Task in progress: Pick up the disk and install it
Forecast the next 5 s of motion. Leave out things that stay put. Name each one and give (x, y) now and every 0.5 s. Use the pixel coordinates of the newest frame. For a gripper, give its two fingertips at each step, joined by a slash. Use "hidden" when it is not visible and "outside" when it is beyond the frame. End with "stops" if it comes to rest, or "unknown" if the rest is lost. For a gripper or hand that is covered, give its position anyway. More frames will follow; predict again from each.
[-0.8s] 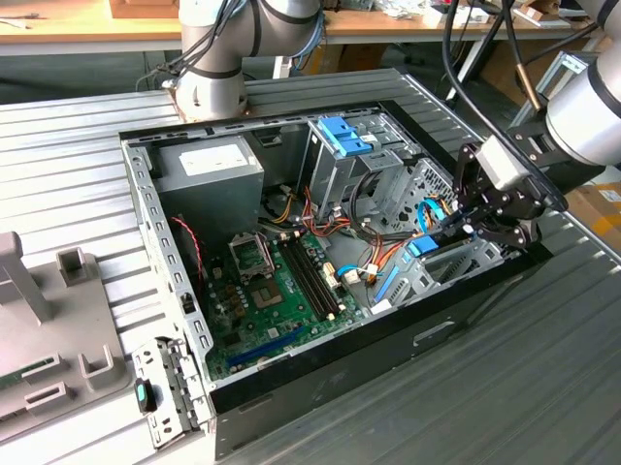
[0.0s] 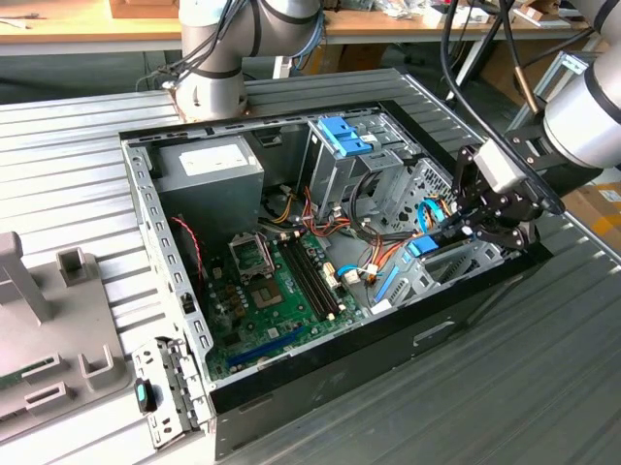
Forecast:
gripper: (453, 227)/(455, 231) (451, 229)/(454, 233) (451, 229)/(454, 233) (450, 226)/(455, 236) (453, 222)/(458, 232) (458, 215)/(464, 225) (463, 209)/(469, 219) (463, 210)/(469, 220) (460, 210)/(466, 220) (453, 208)/(460, 217) (451, 204)/(458, 213)

